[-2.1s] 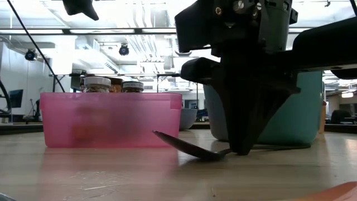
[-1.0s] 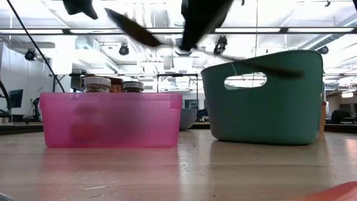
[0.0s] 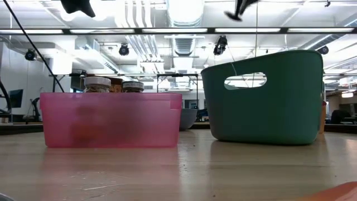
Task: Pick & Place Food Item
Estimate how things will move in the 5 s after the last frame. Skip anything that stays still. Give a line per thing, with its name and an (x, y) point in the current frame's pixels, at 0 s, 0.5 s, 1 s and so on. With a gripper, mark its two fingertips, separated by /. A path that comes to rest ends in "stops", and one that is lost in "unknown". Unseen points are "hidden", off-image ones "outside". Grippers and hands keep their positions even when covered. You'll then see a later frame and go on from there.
all-metal spoon: (241, 8) (270, 49) (277, 78) hidden hidden hidden hidden hidden hidden hidden hidden
robot's left gripper: (94, 17)/outside (98, 13)/outside (102, 10)/outside (103, 9)/outside (103, 10)/outside (103, 10)/outside (103, 10)/outside (96, 15)/outside (95, 15)/outside (92, 18)/outside (89, 19)/outside
robot's right gripper: (239, 12)/(239, 12) (263, 52)/(263, 52) (271, 83)/(271, 83) (272, 110)/(272, 110) (274, 122)/(274, 122) (269, 124)/(269, 124) (254, 116)/(269, 117) (231, 70)/(243, 74) outside/(236, 10) (263, 8)/(224, 40) outside/(108, 62)

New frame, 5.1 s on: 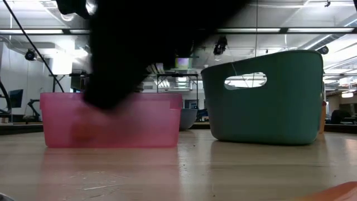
orange-handled spoon: (206, 199) (201, 198) (196, 198) (186, 196) (169, 194) (157, 193) (150, 192) (126, 194) (86, 197) (73, 198) (92, 197)
robot's left gripper: (89, 19)/outside (82, 22)/(80, 3) (77, 22)/(72, 3) (77, 22)/(72, 3) (77, 22)/(72, 3) (77, 22)/(72, 3) (77, 23)/(72, 4) (76, 23)/(71, 4) (74, 23)/(69, 5) stops
robot's right gripper: outside/(95, 87) (106, 174)/(109, 143) outside/(138, 176) (135, 189)/(135, 189) (134, 181)/(134, 181) (135, 178)/(135, 178) (107, 177)/(148, 176) (81, 173)/(105, 168) (56, 191)/(78, 188) outside/(94, 196) outside

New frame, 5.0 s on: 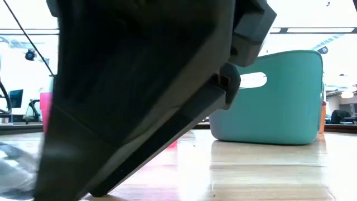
orange-handled spoon: (92, 197) (120, 194) (125, 194) (188, 141) (109, 40) hidden hidden (253, 18) (273, 53) (274, 78) hidden
robot's left gripper: (73, 24)/(68, 6) (73, 24)/(68, 6) (73, 24)/(68, 6) (72, 26)/(67, 8) (72, 26)/(67, 8) (73, 26)/(67, 8) (73, 26)/(67, 8) (73, 26)/(68, 8) (74, 26)/(69, 7) (75, 25)/(70, 7) (79, 23)/(75, 3)
robot's right gripper: outside outside outside (124, 146)/(124, 146) (103, 31)/(103, 31) outside outside (257, 27)/(257, 27) (261, 67)/(261, 67) (262, 93)/(262, 93) (265, 118)/(265, 118)

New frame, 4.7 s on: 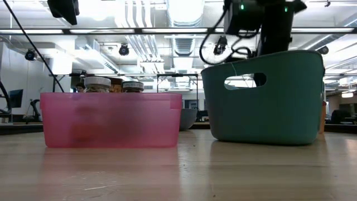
robot's left gripper: (75, 25)/(71, 6) (85, 20)/outside (86, 21)/(86, 1) (91, 26)/(90, 8) (96, 31)/(97, 16) (97, 66)/(100, 60) (101, 85)/(87, 87) (106, 103)/(91, 109) (104, 102)/(86, 107) (101, 103)/(83, 108) (98, 107)/(79, 111)
robot's right gripper: (262, 105)/(262, 105) (265, 122)/(265, 122) (260, 121)/(260, 121) (252, 115)/(259, 116) (219, 71)/(234, 76) (212, 39)/(224, 46) (212, 19)/(218, 28) (233, 19)/(236, 28) (241, 23)/(244, 32) (241, 29)/(245, 37) (240, 25)/(244, 34)

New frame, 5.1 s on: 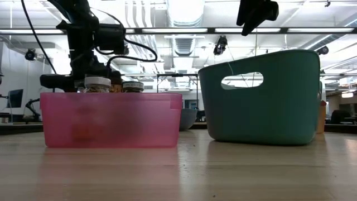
robot's left gripper: (98, 107)/(79, 111) (100, 106)/(81, 111) (104, 105)/(84, 110) (101, 107)/(81, 112) (104, 107)/(75, 113) (106, 107)/(85, 113) (98, 113)/(75, 118) (103, 109)/(82, 116) (111, 107)/(83, 117) (119, 102)/(98, 114) (116, 104)/(97, 115)
robot's right gripper: (240, 25)/(244, 34) (240, 24)/(245, 33) (237, 22)/(242, 32) (238, 19)/(243, 30) (240, 16)/(245, 28) (242, 14)/(246, 27) (241, 11)/(245, 25) stops

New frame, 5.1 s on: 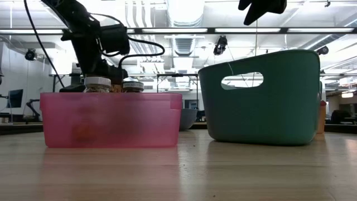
small rectangular food box: hidden hidden hidden hidden hidden hidden hidden (127, 45) (150, 24) (166, 20) (175, 21)
robot's left gripper: (116, 105)/(97, 116) (119, 104)/(100, 116) (106, 113)/(80, 120) (110, 119)/(84, 126) (108, 128)/(82, 133) (100, 127)/(84, 131) (102, 110)/(93, 114) (118, 65)/(118, 65) (150, 22)/(155, 12) (173, 24)/(180, 16) (173, 26)/(179, 19)
robot's right gripper: (242, 9)/(247, 23) (241, 8)/(246, 22) (240, 8)/(245, 22) (241, 6)/(246, 21) (245, 1)/(250, 17) (245, 0)/(250, 17) (235, 4)/(244, 18) outside/(211, 11) outside/(184, 8) outside/(188, 13) outside/(188, 14)

